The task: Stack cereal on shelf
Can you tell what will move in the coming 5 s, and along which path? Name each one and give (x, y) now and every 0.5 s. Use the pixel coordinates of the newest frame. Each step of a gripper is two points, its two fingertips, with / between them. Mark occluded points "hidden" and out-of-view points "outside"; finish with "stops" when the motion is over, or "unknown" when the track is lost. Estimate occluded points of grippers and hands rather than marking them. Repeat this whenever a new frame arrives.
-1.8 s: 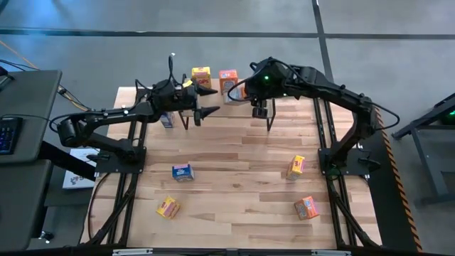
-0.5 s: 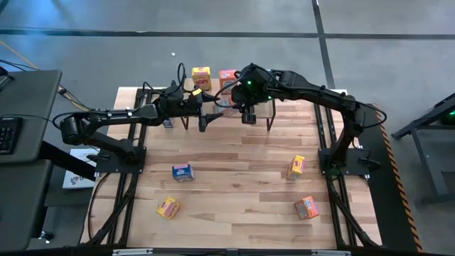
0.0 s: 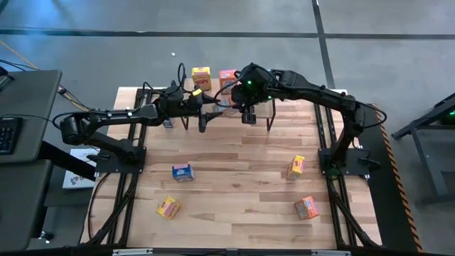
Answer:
orange cereal box: (227, 106) (227, 106) (227, 106) (227, 105) (227, 105) (227, 105) (227, 101) (227, 97) (229, 96) stops
robot's left gripper: (220, 101)/(223, 112) (221, 103)/(223, 113) (221, 104)/(222, 112) (221, 104)/(222, 112) (221, 104)/(222, 111) (220, 103)/(221, 110) (215, 99)/(217, 106) (220, 98)/(222, 105) (223, 97)/(225, 103) (223, 96)/(226, 102) (224, 100)/(227, 106)
robot's right gripper: (233, 108)/(233, 100) (232, 109)/(232, 101) (232, 108)/(232, 100) (232, 107)/(232, 99) (232, 105)/(233, 95) (232, 102)/(233, 88) (244, 106)/(244, 91) (254, 114)/(254, 100) (264, 126)/(265, 112) stops

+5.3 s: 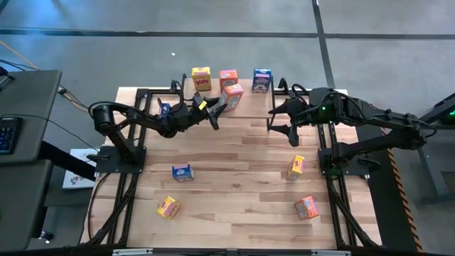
robot's left gripper: (223, 99)/(227, 104) (223, 99)/(227, 106) (223, 99)/(228, 107) (222, 99)/(227, 106) (222, 100)/(227, 107) (223, 100)/(227, 109) (222, 98)/(227, 107) (218, 91)/(223, 101) (217, 95)/(220, 107) (224, 118)/(226, 131) (225, 120)/(227, 132)

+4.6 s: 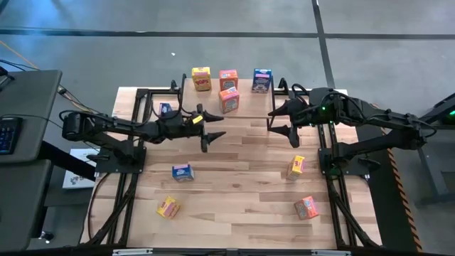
robot's left gripper: (224, 119)/(226, 132) (227, 121)/(230, 132) (229, 113)/(235, 124) (226, 106)/(232, 116) (230, 111)/(235, 121) (233, 109)/(238, 120) (233, 108)/(238, 118) (235, 107)/(241, 117) (234, 103)/(240, 113) stops

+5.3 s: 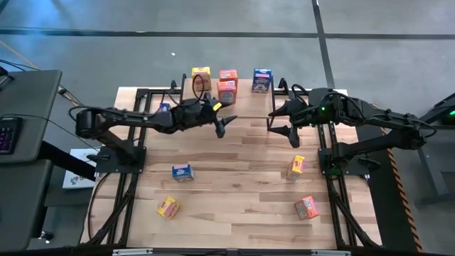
robot's left gripper: (232, 104)/(237, 116) (214, 100)/(221, 111) (214, 97)/(221, 107) (218, 96)/(225, 106) (213, 95)/(220, 106) (187, 87)/(198, 96) (162, 96)/(174, 100) (153, 101)/(166, 103) (153, 99)/(165, 102) (151, 102)/(165, 104) (150, 104)/(164, 106)

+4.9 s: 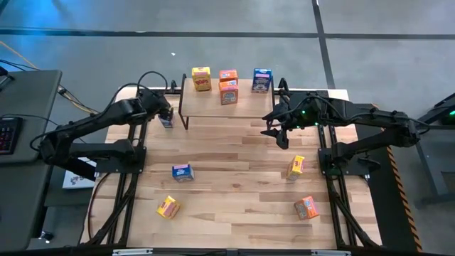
robot's left gripper: (149, 104)/(163, 107) (156, 103)/(170, 105) (157, 106)/(170, 108) (155, 109)/(168, 111) (156, 109)/(169, 111) (156, 111)/(169, 112) (157, 111)/(168, 113) (158, 112)/(167, 113) (158, 111)/(165, 113) (159, 110)/(166, 112) (155, 105)/(162, 107)

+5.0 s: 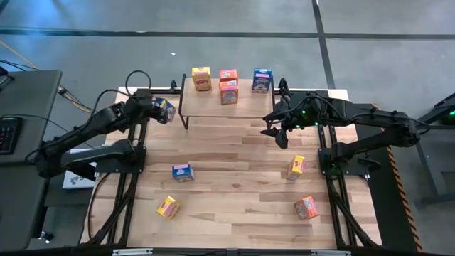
blue cereal box: (164, 110) (157, 98) (160, 97) (173, 100) (193, 110) (210, 132) (224, 143) (233, 151) (235, 152) (236, 150) (237, 148)
robot's left gripper: (155, 105)/(162, 107) (146, 92)/(154, 94) (150, 92)/(156, 94) (163, 94)/(167, 98) (183, 102)/(185, 107) (203, 123)/(204, 129) (220, 138)/(220, 144) (228, 143)/(228, 149) (231, 146)/(231, 153) (233, 143)/(233, 150) (235, 141)/(235, 148)
robot's right gripper: (260, 132)/(263, 120) (260, 128)/(263, 117) (260, 128)/(263, 116) (259, 127)/(263, 116) (259, 127)/(262, 116) (259, 132)/(262, 118) (256, 134)/(259, 120) (247, 150)/(245, 135) (241, 153)/(239, 137) stops

